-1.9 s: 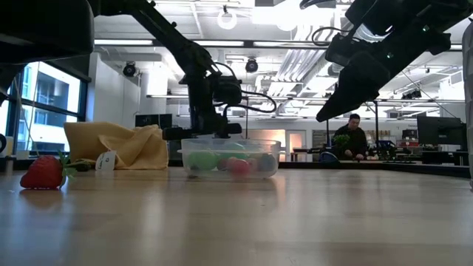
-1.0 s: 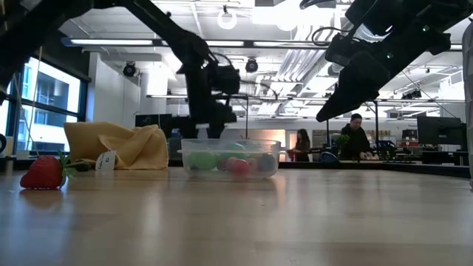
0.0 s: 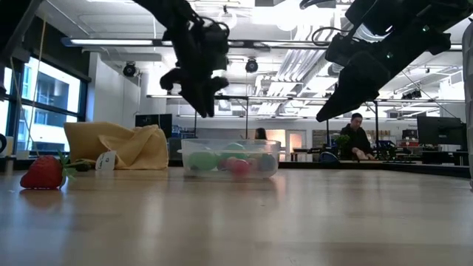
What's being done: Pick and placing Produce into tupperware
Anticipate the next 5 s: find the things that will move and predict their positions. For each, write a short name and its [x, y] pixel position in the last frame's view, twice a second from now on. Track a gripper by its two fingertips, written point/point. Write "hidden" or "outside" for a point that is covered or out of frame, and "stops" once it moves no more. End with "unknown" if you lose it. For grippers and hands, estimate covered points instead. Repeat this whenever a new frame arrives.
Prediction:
robot's left gripper: [209, 116]/[203, 116] [199, 131]/[196, 131] [200, 131]/[207, 129] [198, 139]/[212, 138] [193, 149]/[210, 148] [191, 153]/[210, 152] [193, 159]/[212, 159] [197, 162]/[209, 163] [205, 160]/[206, 163] [207, 160]/[201, 164] [205, 163]/[201, 166]

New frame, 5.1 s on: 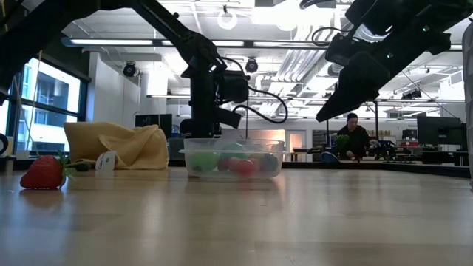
brown kiwi: hidden hidden hidden hidden [204, 107] [211, 98] [221, 127] [220, 134] [220, 146] [220, 154] [220, 157]
robot's left gripper: [206, 162]/[202, 166] [206, 162]/[202, 165] [205, 162]/[201, 165] [203, 161]/[200, 164] [203, 126]/[202, 128] [216, 104]/[214, 106] [226, 131]/[223, 134] [225, 137]/[222, 141] [224, 145]/[222, 150] [223, 145]/[219, 150] [217, 112]/[216, 115]

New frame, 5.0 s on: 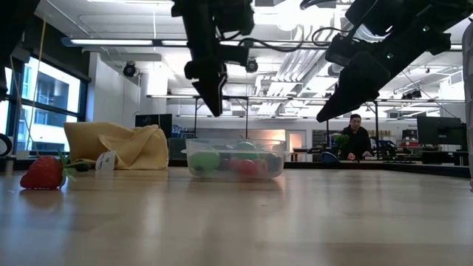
robot's left gripper: [217, 112]/[216, 115] [194, 126]/[200, 127] [194, 150]/[205, 150] [187, 155]/[198, 156] [188, 159]/[200, 160] [190, 159]/[200, 160] [192, 159]/[199, 160] [193, 159]/[198, 159] [195, 159]/[200, 159] [196, 148]/[200, 148] [200, 140]/[204, 141]

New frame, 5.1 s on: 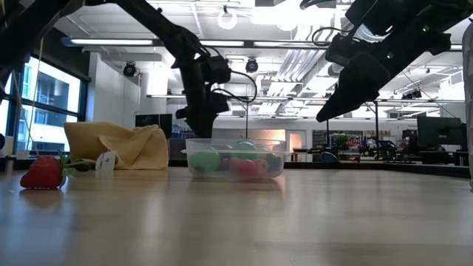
small red berry: [205, 146] [205, 132] [208, 116] [216, 112] [216, 125] [215, 136] [216, 136] [216, 136] [216, 137] [217, 145] [218, 159]
robot's left gripper: [201, 139]/[205, 139] [203, 129]/[205, 129] [208, 114]/[209, 115] [217, 108]/[217, 108] [216, 129]/[216, 130] [218, 135]/[217, 136] [218, 135]/[217, 136] [219, 135]/[219, 136] [220, 135]/[219, 135] [216, 144]/[215, 146] [213, 135]/[212, 136]

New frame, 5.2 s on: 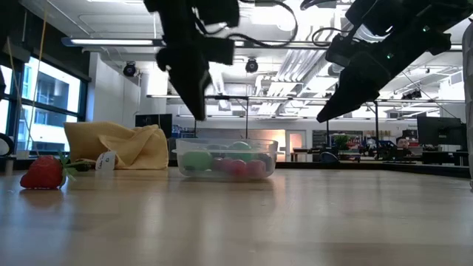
robot's left gripper: [203, 120]/[201, 120] [158, 107]/[156, 108] [112, 123]/[113, 124] [85, 143]/[89, 147] [83, 156]/[86, 160] [81, 161]/[84, 166] [85, 162]/[86, 166] [85, 163]/[87, 166] [90, 163]/[91, 165] [93, 163]/[93, 164] [83, 161]/[85, 166]

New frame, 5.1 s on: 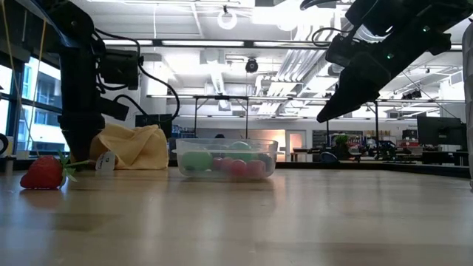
small dark berry: [79, 166] [78, 166] [78, 166] [77, 166] [77, 166] [86, 165] [120, 153] [161, 137] [201, 122] [213, 127] [217, 138]
robot's left gripper: [81, 162]/[83, 166] [79, 162]/[81, 167] [79, 163]/[81, 167] [76, 169]/[78, 172] [76, 170]/[79, 172] [87, 165]/[89, 167] [120, 149]/[122, 149] [182, 111]/[183, 110] [208, 122]/[208, 120] [221, 135]/[221, 134] [218, 140]/[218, 139]

